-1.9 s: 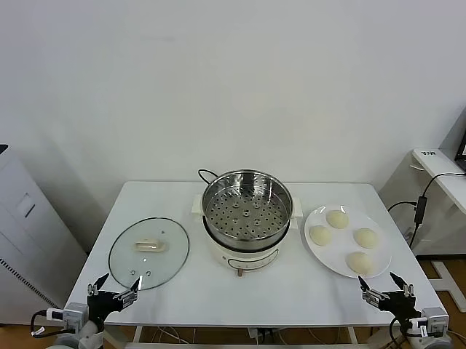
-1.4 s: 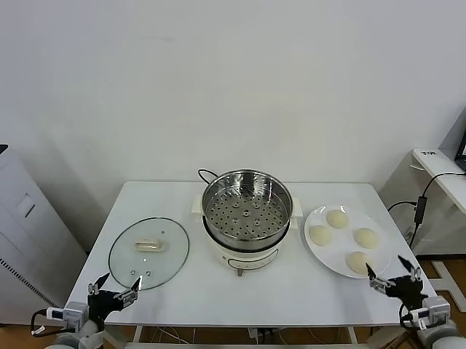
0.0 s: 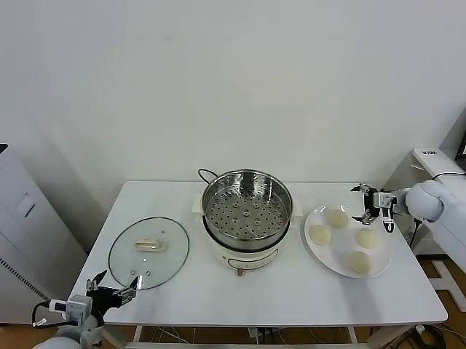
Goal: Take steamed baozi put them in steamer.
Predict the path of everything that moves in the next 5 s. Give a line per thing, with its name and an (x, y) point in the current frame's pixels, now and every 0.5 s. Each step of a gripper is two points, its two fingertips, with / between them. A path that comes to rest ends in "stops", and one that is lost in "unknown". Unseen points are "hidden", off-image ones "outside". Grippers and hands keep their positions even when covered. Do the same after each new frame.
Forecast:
white baozi: (337, 219) (337, 219) (337, 219) (337, 219) (336, 207) (308, 175) (272, 164) (254, 177) (249, 188) (245, 194) (246, 196)
robot's left gripper: (108, 271)/(137, 276) (111, 269)/(140, 275) (115, 265)/(144, 272) (116, 264)/(145, 271) (114, 267)/(143, 274) stops
robot's right gripper: (348, 197)/(351, 221) (342, 203)/(347, 226) (339, 208)/(343, 228) (339, 211)/(341, 224) (332, 186)/(335, 199) (289, 155)/(297, 168) (252, 162)/(265, 171) (243, 179)/(258, 185) (238, 189)/(252, 194) (235, 190)/(255, 197) (242, 178)/(266, 187)

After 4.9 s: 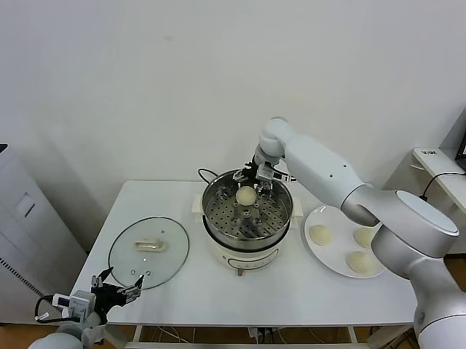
white baozi: (320, 235) (320, 235) (320, 235) (320, 235) (320, 235) (320, 235) (322, 228) (325, 220) (318, 199) (283, 182) (242, 190)
robot's right gripper: (238, 182)/(262, 190) (277, 174)/(301, 189) (322, 186)/(336, 209) (325, 204)/(335, 227) (321, 217)/(329, 239) (318, 225)/(325, 244) (318, 228)/(322, 240) (326, 209)/(331, 222) (316, 184)/(319, 198) (268, 176)/(268, 190) (235, 190)/(234, 204)

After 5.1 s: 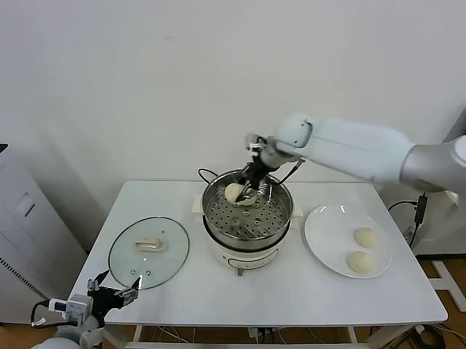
white baozi: (234, 193) (222, 203) (224, 207) stops
white baozi: (360, 262) (360, 262) (360, 262) (360, 262) (360, 262) (360, 262) (360, 262) (360, 262) (360, 262) (362, 256) (326, 228)
robot's right gripper: (231, 193)/(230, 206) (225, 199)/(224, 213) (226, 199)/(224, 218) (252, 183)/(252, 206) (327, 192)/(333, 216) (358, 220)/(368, 245) (358, 237)/(370, 262) (353, 246)/(365, 269) (355, 255)/(363, 271) (357, 245)/(364, 259) (322, 187)/(330, 201)

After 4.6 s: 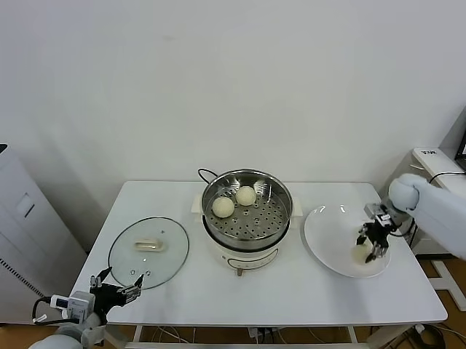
white baozi: (363, 254) (317, 222) (271, 190) (253, 202) (245, 223) (247, 228) stops
robot's right gripper: (353, 235)/(360, 249) (311, 180)/(319, 193) (252, 180)/(265, 191) (234, 211)/(251, 216) (234, 226)/(251, 228) (233, 231)/(255, 232) (234, 203)/(261, 210) (296, 171)/(317, 190) (354, 187)/(369, 210) (366, 207)/(378, 229) (363, 220)/(373, 242)

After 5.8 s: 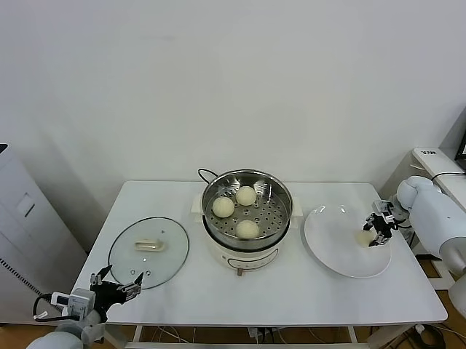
white baozi: (366, 238) (359, 218) (342, 198) (307, 181) (279, 188) (271, 201) (267, 210) stops
robot's left gripper: (113, 265)/(143, 272) (111, 267)/(141, 273) (111, 268)/(141, 275) (112, 269)/(142, 276) (111, 269)/(142, 276) (109, 270)/(140, 277) (108, 271)/(138, 277) (108, 269)/(138, 274) (109, 256)/(139, 261) (111, 244)/(141, 252) (121, 235)/(143, 254)
robot's right gripper: (365, 232)/(370, 245) (363, 217)/(367, 230) (340, 187)/(342, 200) (306, 176)/(307, 189) (280, 184)/(280, 197) (270, 199)/(269, 211) (268, 202)/(267, 220) (275, 179)/(269, 201) (308, 146)/(291, 162) (353, 160)/(329, 167) (387, 199)/(360, 201)

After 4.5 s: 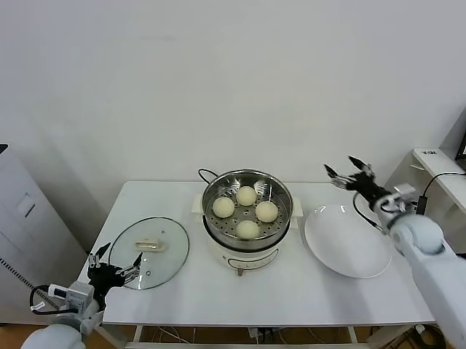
round glass lid: (149, 253) (149, 253) (149, 253) (149, 253) (149, 253) (147, 249) (138, 231) (142, 208) (167, 194) (201, 193) (227, 196)
robot's left gripper: (111, 244)/(141, 252) (121, 235)/(143, 254) (142, 235)/(150, 254) (148, 231)/(151, 248) (149, 224)/(151, 241) (150, 227)/(151, 235) (142, 216)/(143, 218) (136, 182)/(137, 183) (165, 167)/(165, 169) (202, 166)/(202, 168) (227, 170)/(227, 171)
robot's right gripper: (353, 160)/(329, 167) (387, 199)/(360, 201) (386, 215)/(360, 217) (380, 222)/(354, 225) (382, 228)/(356, 231) (381, 229)/(354, 232) (380, 227)/(353, 231) (382, 223)/(355, 228) (387, 222)/(360, 227) (388, 225)/(361, 229) (389, 228)/(362, 232)

